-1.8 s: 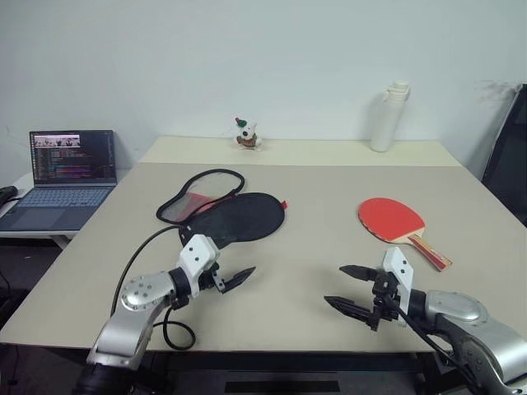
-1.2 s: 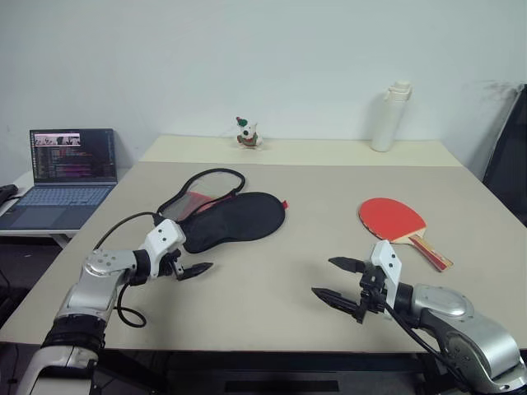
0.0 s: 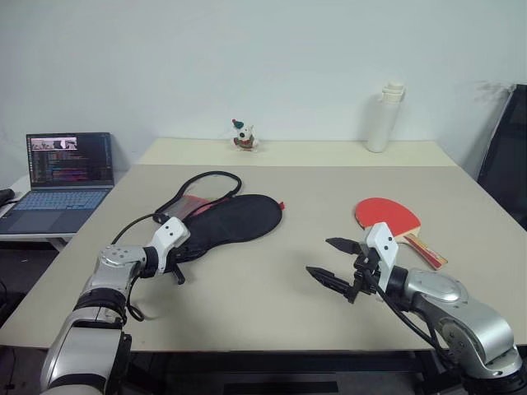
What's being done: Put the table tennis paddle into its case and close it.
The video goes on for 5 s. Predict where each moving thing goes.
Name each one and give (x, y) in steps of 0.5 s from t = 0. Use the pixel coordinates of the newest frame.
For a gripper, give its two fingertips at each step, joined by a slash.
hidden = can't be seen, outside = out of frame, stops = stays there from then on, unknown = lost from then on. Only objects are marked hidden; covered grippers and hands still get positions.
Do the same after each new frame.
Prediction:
red and black paddle case: (218, 213) (262, 224) (272, 230) (274, 229) (272, 231) (271, 232) (270, 238) (279, 235) (289, 232) stops
green zipper charm: hidden (234, 206) (244, 207) (245, 206) (243, 207) (241, 207) (240, 207) (247, 209) (253, 210) stops
left gripper: (202, 247)/(207, 251) (278, 256)/(282, 260) (283, 256)/(300, 268) (231, 239)/(245, 257) (230, 238)/(244, 256) (229, 237)/(243, 256) (231, 237)/(244, 256) (235, 237)/(248, 257) (240, 237)/(252, 259) (247, 238)/(259, 260) (254, 238)/(264, 259)
right gripper: (325, 240)/(306, 267) (336, 239)/(316, 264) (337, 241)/(316, 265) (330, 252)/(306, 262) (317, 257)/(300, 265) (303, 261)/(293, 268) (297, 270)/(293, 275) (314, 257)/(310, 261) (332, 243)/(326, 248) (383, 224)/(367, 238) (430, 213)/(408, 237)

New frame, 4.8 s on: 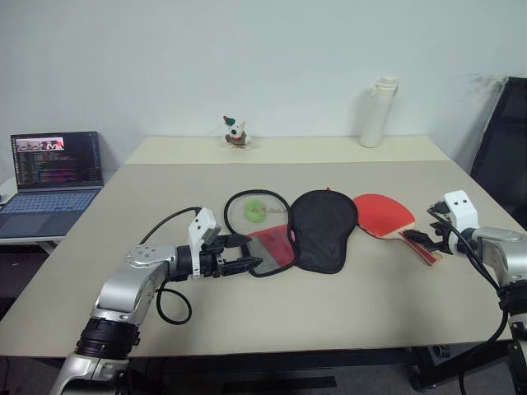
red table tennis paddle: (391, 223) (390, 223) (389, 222) (388, 222) (399, 215) (385, 202) (329, 206) (329, 213) (323, 215) (321, 219) (320, 221)
left gripper: (252, 239)/(263, 260) (253, 238)/(264, 259) (253, 237)/(263, 259) (252, 237)/(263, 259) (251, 236)/(261, 259) (244, 234)/(255, 256) (239, 221)/(251, 242) (239, 221)/(251, 243) (239, 223)/(251, 244) (239, 224)/(251, 245) (232, 229)/(241, 246)
right gripper: (427, 211)/(402, 233) (426, 213)/(404, 238) (418, 215)/(397, 240) (411, 216)/(390, 242) (409, 229)/(402, 236) (393, 219)/(386, 224) (336, 225)/(329, 229) (331, 230)/(324, 235) (327, 232)/(320, 237) (328, 227)/(313, 234) (335, 219)/(313, 232)

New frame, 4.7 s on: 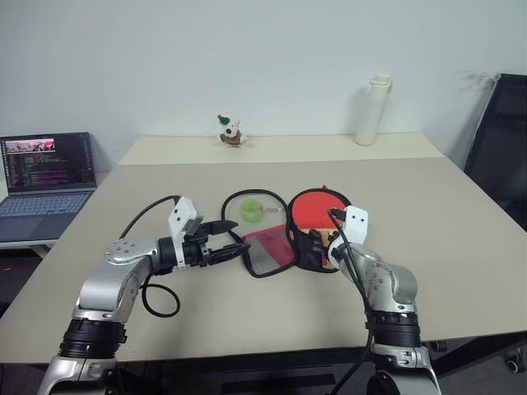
red table tennis paddle: (320, 221) (320, 221) (322, 221) (326, 221) (329, 221) (324, 220) (323, 220) (314, 220) (298, 226) (293, 244) (291, 265)
red and black paddle case: (290, 231) (290, 231) (297, 229) (314, 223) (328, 222) (324, 226) (324, 226) (314, 227) (299, 230) (294, 250) (292, 274)
green zipper charm: (254, 211) (254, 211) (254, 211) hidden hidden hidden (255, 209) (247, 211) (241, 213) (240, 220) (240, 228)
left gripper: (239, 224)/(250, 245) (227, 233)/(236, 246) (237, 232)/(241, 236) (279, 209)/(282, 212) (319, 195)/(320, 197) (303, 199)/(305, 202) (280, 216)/(282, 218) (274, 220)/(276, 222) (260, 241)/(262, 244) (256, 264)/(257, 268) (254, 287)/(256, 290)
right gripper: (330, 222)/(310, 231) (338, 217)/(316, 233) (350, 215)/(327, 235) (360, 220)/(336, 241) (370, 224)/(346, 245) (372, 231)/(348, 240) (362, 233)/(337, 238) (334, 234)/(324, 238) (312, 240)/(308, 244) (309, 261)/(306, 264) (309, 284)/(307, 288)

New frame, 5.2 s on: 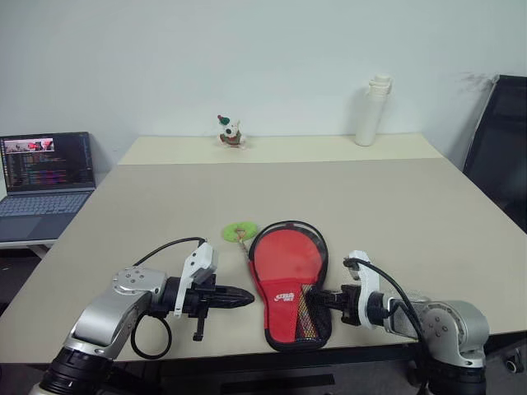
green zipper charm: (240, 231) (240, 231) (242, 231) (243, 231) (246, 231) (246, 231) (253, 223) (288, 208) hidden hidden (347, 228)
left gripper: (254, 296)/(255, 300) (251, 290)/(253, 293) (239, 241)/(247, 251) (225, 220)/(245, 231) (241, 230)/(249, 235) (245, 233)/(248, 236) (250, 221)/(254, 224) (289, 202)/(292, 206) (330, 246)/(333, 249) (343, 244)/(347, 248) (312, 184)/(330, 197)
right gripper: (310, 294)/(307, 298) (332, 294)/(316, 303) (318, 254)/(296, 268) (300, 243)/(278, 259) (297, 241)/(274, 259) (292, 254)/(271, 271) (292, 258)/(271, 276) (292, 267)/(271, 286) stops

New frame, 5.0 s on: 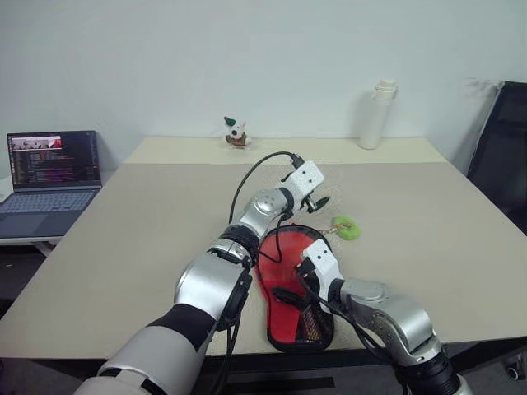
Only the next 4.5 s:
green zipper charm: (347, 228) (346, 227) (344, 226) (346, 224) (350, 246) (359, 283) (367, 320) (353, 350) (323, 357) (305, 370)
left gripper: (312, 184)/(330, 197) (307, 208)/(322, 228) (302, 239)/(310, 270) (301, 245)/(308, 275) (304, 248)/(311, 278) (306, 248)/(313, 277) (308, 248)/(316, 276) (308, 246)/(316, 275) (305, 246)/(313, 274) (297, 245)/(306, 274)
right gripper: (293, 270)/(271, 290) (319, 241)/(297, 261) (348, 206)/(326, 224) (344, 220)/(335, 227) (349, 244)/(344, 249) (358, 279)/(353, 285) (367, 314)/(361, 321) (369, 318)/(361, 330) (365, 282)/(354, 299) (367, 257)/(355, 274)

